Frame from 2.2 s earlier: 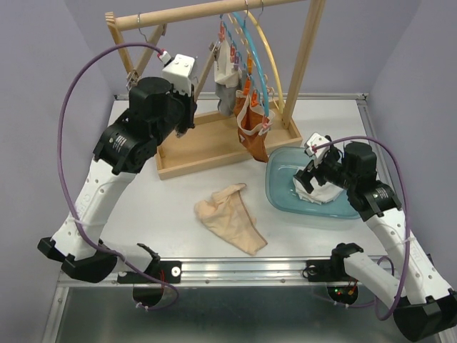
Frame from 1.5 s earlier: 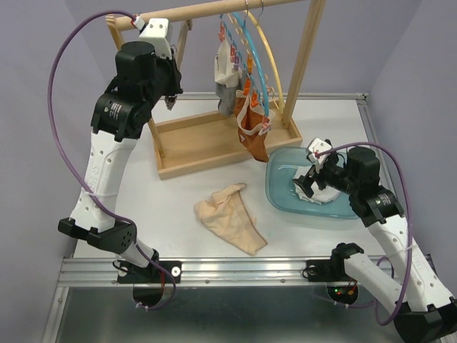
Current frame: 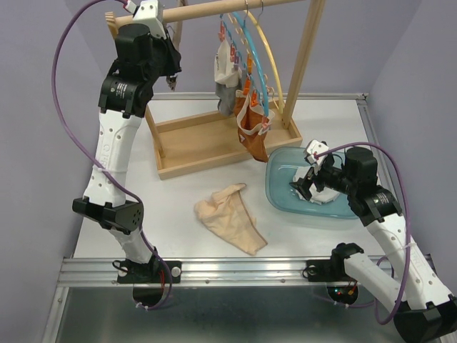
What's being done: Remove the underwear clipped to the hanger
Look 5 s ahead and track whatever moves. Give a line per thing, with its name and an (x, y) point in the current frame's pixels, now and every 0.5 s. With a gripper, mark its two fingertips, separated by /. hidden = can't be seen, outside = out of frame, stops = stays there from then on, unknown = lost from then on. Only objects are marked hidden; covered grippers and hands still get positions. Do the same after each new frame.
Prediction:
wooden clip hanger: (176, 40) (174, 49) stops
beige underwear: (231, 218) (231, 218) (231, 218) (231, 218) (231, 218) (231, 218) (233, 222) (241, 221) (269, 196) (301, 186) (316, 176)
robot's left gripper: (175, 54)/(178, 54) (165, 46)/(179, 45) (156, 43)/(175, 42) (144, 87)/(171, 92) (147, 143)/(172, 152) (161, 159)/(183, 167) stops
robot's right gripper: (289, 182)/(304, 159) (289, 182)/(304, 159) (289, 183)/(303, 160) (283, 205)/(287, 177) (261, 229)/(253, 204) (238, 235)/(228, 213) (235, 231)/(232, 226) (243, 227)/(242, 226) (277, 186)/(277, 185) (308, 177)/(308, 176) (322, 168)/(323, 168)

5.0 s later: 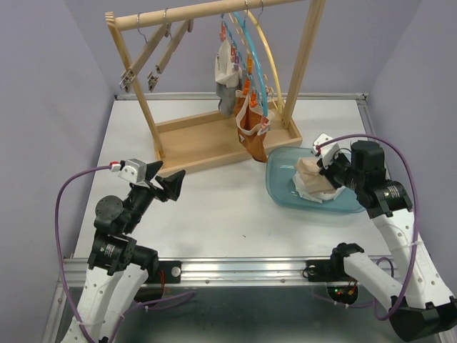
beige underwear: (316, 176) (320, 178) (321, 187) stops
robot's right gripper: (322, 168)/(323, 168) (326, 169)/(327, 169) (314, 184)/(334, 168) (305, 166)/(323, 146) (299, 154)/(312, 131) (277, 155)/(284, 129) (241, 151)/(249, 121) (246, 108)/(268, 82) (246, 89)/(274, 71) (243, 91)/(269, 76) (247, 88)/(264, 79)

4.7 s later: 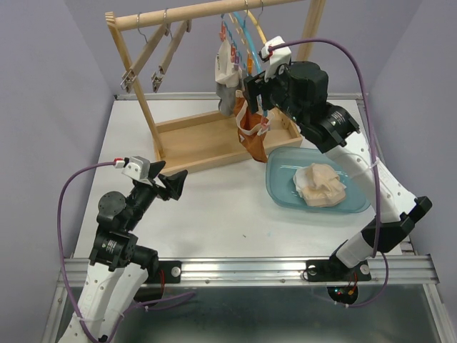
blue curved hanger with clips: (248, 63) (248, 62) (248, 59) (243, 57) (241, 56) (248, 67) (254, 78) (254, 101) (239, 126) (227, 131) (221, 127)
orange underwear with cream waistband: (252, 126) (252, 126) (251, 126) (251, 125) (248, 123) (259, 137) (269, 151) (275, 169) (272, 182) (267, 184) (264, 184)
grey underwear with cream waistband: (227, 77) (227, 77) (228, 76) (216, 82) (214, 76) (220, 89) (226, 101) (225, 126) (212, 144) (191, 156) (179, 158)
robot's left gripper: (165, 161)/(186, 169) (166, 161)/(187, 170) (166, 161)/(187, 170) (166, 161)/(187, 170) (166, 161)/(187, 170) (166, 162)/(187, 170) (176, 164)/(195, 176) (213, 172)/(225, 190) (243, 168)/(255, 192) (238, 157)/(253, 180) (233, 152)/(249, 172)
robot's right gripper: (245, 89)/(268, 77) (246, 88)/(262, 79) (253, 82)/(256, 81) (250, 82)/(253, 81) (251, 78)/(254, 77) (262, 85)/(265, 83) (275, 107)/(278, 106) (285, 138)/(287, 136) (273, 156)/(275, 153) (261, 158)/(262, 156) (259, 154)/(259, 152)

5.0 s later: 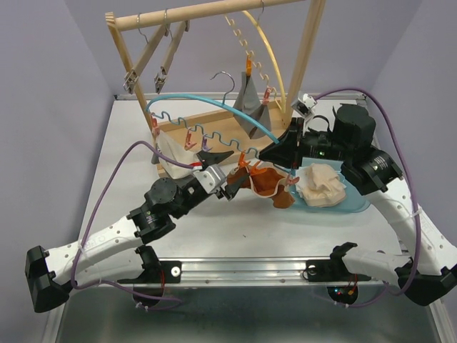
wooden clip hanger: (171, 51) (171, 51) (171, 51) (172, 48) (187, 40) (182, 45) (190, 45) (196, 47) (193, 49) stops
blue curved hanger with clips: (221, 127) (221, 127) (221, 125) (221, 123) (229, 115) (233, 112) (233, 111) (233, 111) (234, 113) (239, 119) (246, 116)
orange underwear with cream waistband: (264, 184) (261, 192) (269, 202) (269, 206) (269, 202) (270, 203) (271, 204) (273, 209) stops
grey underwear with cream waistband: (179, 158) (181, 156) (179, 155) (185, 152) (195, 147) (198, 146) (199, 145) (199, 145) (201, 145) (206, 146) (212, 144)
robot's left gripper: (233, 152)/(249, 172) (243, 159)/(248, 165) (240, 156)/(248, 166) (217, 159)/(234, 177) (252, 185)/(267, 203) (272, 176)/(292, 190) (278, 165)/(296, 174) (284, 164)/(288, 166) (277, 164)/(294, 175) (252, 169)/(269, 186) (209, 165)/(227, 178)
robot's right gripper: (259, 154)/(259, 152) (258, 154)/(258, 152) (257, 152)/(258, 150) (257, 149)/(258, 147) (256, 140)/(257, 139) (256, 138)/(257, 137) (255, 139)/(257, 137) (256, 139)/(258, 138) (258, 139)/(260, 137) (268, 148)/(270, 145) (275, 146)/(277, 144)

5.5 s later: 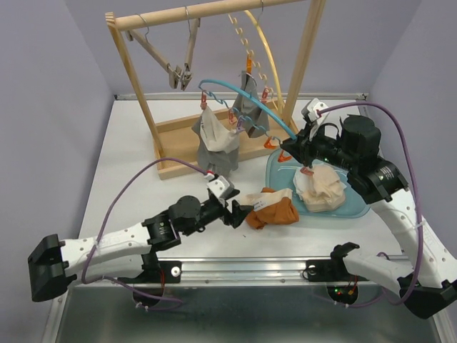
robot's left gripper: (240, 191)/(253, 206) (249, 210)/(262, 223) (247, 217)/(259, 222) (248, 214)/(258, 216) (252, 214)/(260, 215) (252, 217)/(259, 219) (267, 200)/(275, 205) (259, 198)/(270, 204) (252, 199)/(266, 203) (263, 202)/(264, 202) (263, 192)/(263, 192)

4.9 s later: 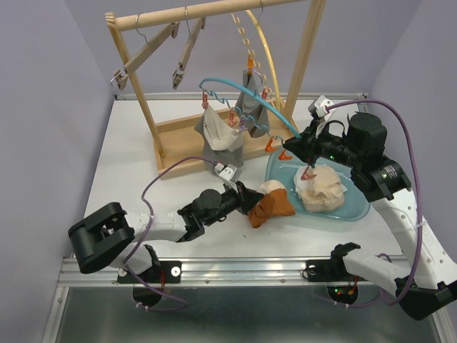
blue curved hanger with clips: (253, 113) (255, 111) (264, 101) (266, 99) (267, 97) (265, 99) (261, 102) (256, 106) (249, 114) (246, 121) (244, 122)
orange underwear with cream waistband: (271, 204) (271, 194) (291, 189) (302, 186) (304, 184) (301, 187) (297, 191) stops
grey underwear with cream waistband: (221, 141) (221, 141) (233, 131) (236, 128) (237, 125) (235, 126) (231, 129) (225, 134) (217, 143) (214, 149) (213, 150)
robot's left gripper: (263, 193)/(263, 193) (275, 184)/(275, 184) (299, 173)/(299, 173) (309, 168)/(309, 168) (314, 158)/(314, 158) (299, 168)/(309, 182) (280, 170)/(292, 187) (232, 175)/(248, 190) (210, 164)/(227, 173) (208, 142)/(225, 151) (222, 137)/(239, 153)
robot's right gripper: (283, 143)/(285, 141) (284, 141)/(286, 139) (291, 133)/(293, 132) (292, 133)/(294, 131) (293, 131)/(295, 130) (292, 132)/(295, 130) (290, 134)/(292, 132) (288, 139)/(289, 137) (286, 145)/(288, 142) (284, 149)/(286, 146) (284, 150)/(285, 148)

